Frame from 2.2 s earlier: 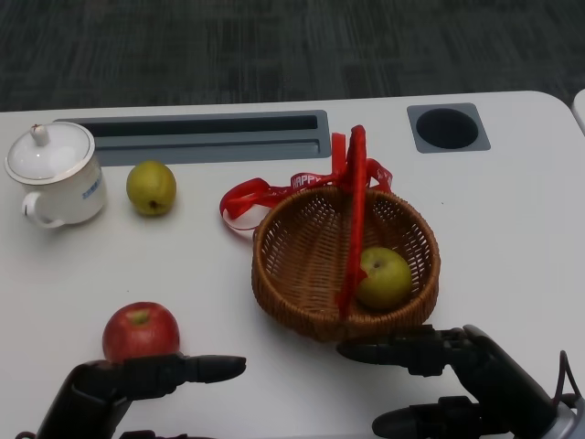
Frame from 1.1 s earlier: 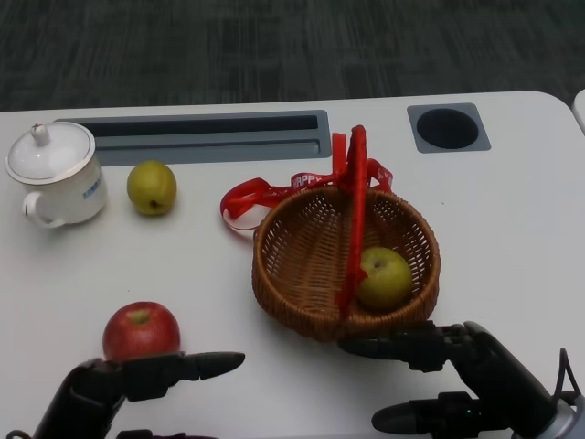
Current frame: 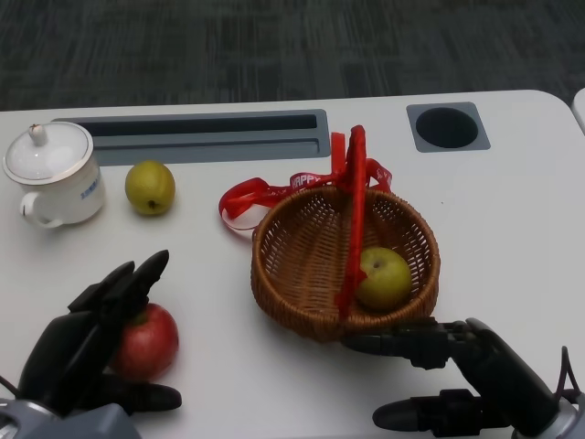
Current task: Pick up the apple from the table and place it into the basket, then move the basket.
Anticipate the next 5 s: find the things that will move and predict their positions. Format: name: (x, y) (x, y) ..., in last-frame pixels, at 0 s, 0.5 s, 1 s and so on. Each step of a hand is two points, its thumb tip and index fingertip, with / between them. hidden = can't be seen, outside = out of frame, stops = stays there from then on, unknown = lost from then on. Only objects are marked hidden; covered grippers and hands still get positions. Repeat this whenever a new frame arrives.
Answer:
red apple: (141, 341) (143, 337) (149, 337) (189, 288) (228, 240) (268, 227) (302, 241) (306, 268) (309, 277) (311, 276) (316, 274)
left robot hand: (181, 400)/(168, 252) (184, 387)/(170, 257) (190, 380)/(182, 271) (232, 338)/(226, 221) (273, 296)/(269, 172) (307, 284)/(312, 167) (328, 291)/(343, 175) (319, 290)/(324, 119) (283, 313)/(289, 138) (239, 346)/(252, 203) (229, 363)/(248, 247)
right robot hand: (372, 418)/(341, 341) (373, 422)/(340, 344) (374, 428)/(339, 348) (371, 430)/(335, 353) (368, 431)/(332, 357) (370, 435)/(334, 362) (379, 435)/(344, 363) (399, 418)/(367, 345) (410, 377)/(377, 305) (414, 335)/(380, 263) (414, 343)/(386, 270)

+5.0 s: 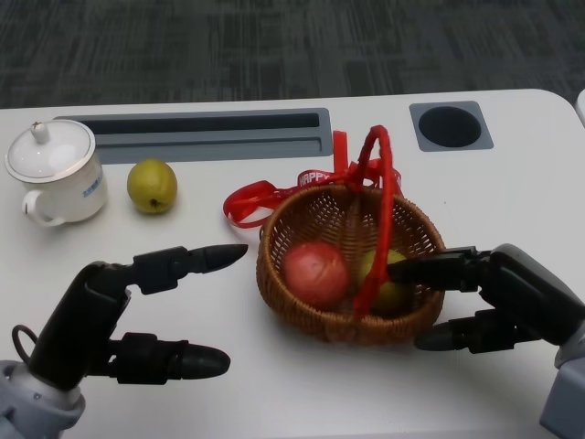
red apple: (316, 274) (315, 277) (307, 282) (327, 265) (360, 243) (376, 211) (406, 183) (452, 156) (450, 139) (442, 134) (445, 135)
wicker basket with red handle: (352, 259) (349, 259) (341, 261) (349, 241) (374, 216) (391, 187) (423, 163) (472, 143) (467, 143) (462, 145) (461, 145)
round green pear: (387, 280) (381, 271) (372, 261) (379, 246) (393, 226) (409, 204) hidden hidden (491, 162) (475, 170) (465, 176)
left robot hand: (229, 363)/(248, 247) (236, 355)/(251, 245) (245, 348)/(257, 243) (246, 343)/(252, 243) (241, 344)/(244, 248) (235, 355)/(235, 259) (229, 390)/(227, 295) (224, 437)/(219, 346) (229, 437)/(227, 387) (241, 437)/(241, 394) (245, 437)/(246, 372)
right robot hand: (414, 343)/(386, 270) (408, 340)/(378, 260) (401, 334)/(366, 244) (406, 319)/(382, 228) (419, 308)/(402, 237) (429, 284)/(412, 234) (451, 248)/(436, 202) (486, 210)/(475, 165) (487, 202)/(466, 141) (487, 198)/(458, 111) (497, 197)/(470, 87)

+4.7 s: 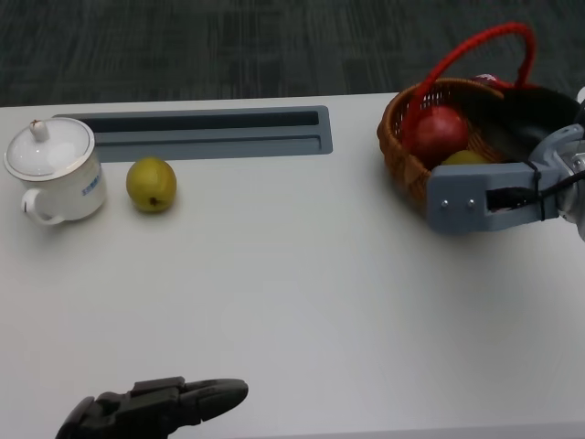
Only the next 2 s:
red apple: (438, 135) (450, 134) (450, 134) (440, 136) (440, 136)
left robot hand: (247, 437)/(248, 388) (243, 437)/(245, 362) (229, 423)/(231, 327) (223, 388)/(229, 294) (207, 375)/(212, 284)
right robot hand: (487, 198)/(455, 99) (504, 197)/(480, 80) (468, 227)/(466, 133) (419, 317)/(391, 213) (376, 371)/(336, 262)

